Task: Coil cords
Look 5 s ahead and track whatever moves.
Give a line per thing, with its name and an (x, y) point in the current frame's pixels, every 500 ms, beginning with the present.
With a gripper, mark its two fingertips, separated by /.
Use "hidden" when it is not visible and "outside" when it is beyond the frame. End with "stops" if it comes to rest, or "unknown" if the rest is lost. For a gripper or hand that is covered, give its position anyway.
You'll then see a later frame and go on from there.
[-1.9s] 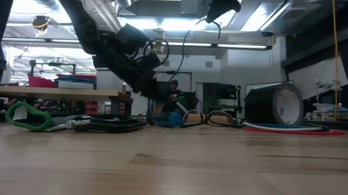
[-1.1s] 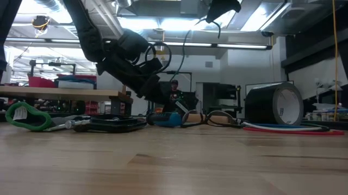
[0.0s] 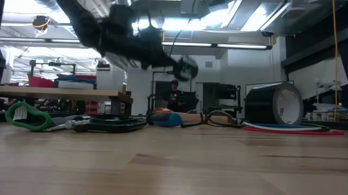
black round cord spool: (185, 69) (172, 52) (170, 55) (170, 55) (171, 53) (174, 40) (176, 24) (177, 14) (178, 9) stops
green cord: (177, 37) (175, 29) (177, 26) (177, 23) (179, 29) (175, 78) (171, 74) (168, 72) (167, 69) (167, 68) (158, 69)
robot's left gripper: (179, 66)/(179, 66) (166, 47)/(166, 47) (164, 51)/(164, 51) (164, 51)/(164, 51) (164, 50)/(164, 50) (168, 36)/(168, 36) (169, 20)/(169, 20) (171, 12)/(171, 12) (172, 3)/(172, 3) stops
robot's right gripper: outside outside outside outside outside outside outside/(212, 5) (205, 13)/(207, 18) (190, 7)/(191, 14) (183, 4)/(184, 12) (180, 11)/(180, 13)

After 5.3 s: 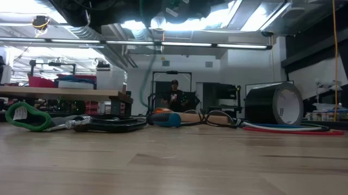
black round cord spool: (176, 11) (184, 11) (193, 11) (193, 8) (188, 4) (185, 1) hidden hidden hidden hidden (210, 19)
green cord: (148, 70) (163, 66) (161, 68) (170, 71) (184, 73) (192, 74) (191, 74) (190, 73) (186, 75) (169, 78) (159, 82)
robot's left gripper: (172, 2)/(172, 2) (172, 5)/(172, 4) (173, 9)/(172, 5) (173, 11)/(172, 7) (175, 21)/(173, 18) (178, 32)/(179, 32) (181, 28)/(182, 28) (181, 29)/(182, 30) (177, 43)/(177, 43) (171, 55)/(171, 55) (161, 69)/(161, 69)
robot's right gripper: (182, 15)/(182, 16) (188, 19)/(188, 19) (201, 15)/(201, 15) (203, 17)/(203, 17) (197, 13)/(197, 13) outside outside outside outside outside (215, 21)/(215, 21)

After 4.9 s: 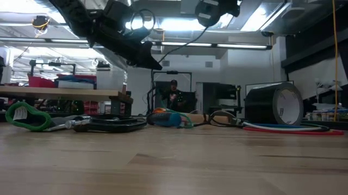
black round cord spool: (208, 13) (216, 41) (207, 58) (193, 54) (187, 65) (182, 63) (185, 64) (187, 68) (184, 75) (180, 78) (171, 64)
green cord: (159, 81) (160, 84) (159, 83) (161, 87) (159, 88) (160, 88) (169, 85) (175, 83) (174, 85) (176, 85) (187, 82)
robot's left gripper: (162, 69)/(162, 69) (162, 67)/(162, 67) (165, 62)/(165, 62) (162, 61)/(162, 61) (159, 64)/(159, 64) (155, 66)/(155, 66) (166, 47)/(166, 47) (165, 48)/(165, 48) (166, 48)/(166, 48) (165, 47)/(165, 47) (169, 45)/(169, 45)
robot's right gripper: (214, 18)/(214, 18) (223, 46)/(223, 46) (211, 63)/(211, 63) (197, 61)/(197, 61) (190, 70)/(190, 70) (190, 71)/(190, 71) (184, 62)/(184, 62) (199, 69)/(200, 69) (192, 73)/(192, 73) (185, 83)/(185, 83) (175, 66)/(175, 66)

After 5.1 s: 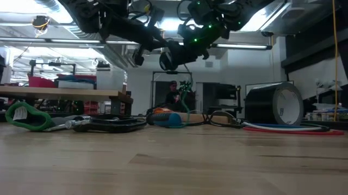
black round cord spool: (169, 61) (171, 66) (171, 68) (175, 72) (178, 75) (178, 75) (175, 73) (180, 73) (177, 70) (170, 66) (167, 63)
green cord: (190, 81) (186, 86) (181, 89) (173, 86) (167, 84) (165, 85) (166, 85) (174, 83) (179, 81) stops
robot's left gripper: (170, 44)/(170, 44) (167, 51)/(167, 51) (153, 70)/(153, 70) (146, 71)/(146, 71) (165, 56)/(165, 56) (162, 59)/(162, 59) (162, 55)/(162, 55) (166, 48)/(166, 48) (169, 41)/(169, 41) (172, 40)/(172, 40) (169, 43)/(169, 43)
robot's right gripper: (174, 65)/(174, 65) (182, 79)/(182, 79) (177, 72)/(177, 72) (177, 75)/(178, 75) (185, 79)/(185, 79) (184, 80)/(184, 80) (181, 78)/(181, 78) (191, 79)/(191, 79) (188, 77)/(188, 77) (174, 68)/(174, 68) (176, 73)/(176, 73)

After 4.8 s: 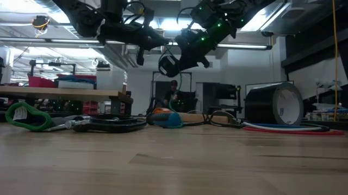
black round cord spool: (169, 66) (165, 60) (164, 57) (164, 60) (160, 62) (157, 69) (157, 67) (160, 65) (168, 60) (176, 54) (189, 58)
green cord: (181, 80) (175, 80) (178, 80) (173, 81) (166, 83) (162, 86) (164, 86) (169, 86) (164, 86) (158, 88) (153, 89)
blue and black handled screwdriver: (164, 120) (164, 120) (164, 120) (163, 120) (160, 120) (154, 120) (151, 120) stops
robot's left gripper: (170, 42)/(170, 42) (170, 42)/(170, 42) (173, 41)/(173, 41) (171, 40)/(171, 40) (171, 43)/(171, 43) (174, 40)/(174, 40) (175, 42)/(175, 42) (174, 45)/(174, 45) (171, 59)/(171, 59) (167, 67)/(167, 67) (163, 72)/(163, 72)
robot's right gripper: (175, 71)/(175, 71) (170, 65)/(171, 65) (168, 61)/(168, 61) (172, 70)/(172, 70) (164, 61)/(164, 61) (162, 76)/(162, 76) (164, 73)/(164, 73) (165, 71)/(165, 71) (168, 64)/(168, 64) (172, 48)/(172, 48) (194, 62)/(194, 63)

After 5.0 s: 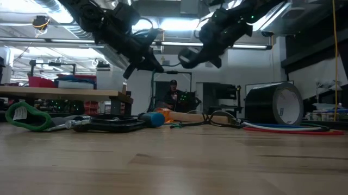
black round cord spool: (189, 58) (191, 65) (187, 69) (175, 66) (164, 52) (162, 50) (162, 43) (159, 29) (165, 33) (170, 41) (172, 50)
green cord: (153, 89) (156, 89) (164, 88) (170, 87) (172, 84) (172, 83) (162, 82) (144, 85) (143, 86) (144, 88) (145, 90)
robot's left gripper: (163, 72)/(163, 72) (162, 69)/(162, 69) (167, 58)/(167, 58) (174, 48)/(174, 48) (178, 44)/(178, 44) (179, 43)/(179, 43) (175, 55)/(175, 55) (169, 63)/(170, 63) (167, 67)/(168, 67) (164, 71)/(165, 72) (161, 73)/(163, 73)
robot's right gripper: (194, 62)/(194, 63) (198, 72)/(198, 72) (193, 70)/(193, 70) (182, 70)/(182, 70) (170, 58)/(170, 58) (167, 56)/(167, 56) (164, 48)/(164, 48) (162, 32)/(162, 32) (167, 37)/(167, 37) (172, 48)/(172, 48) (175, 56)/(175, 56)

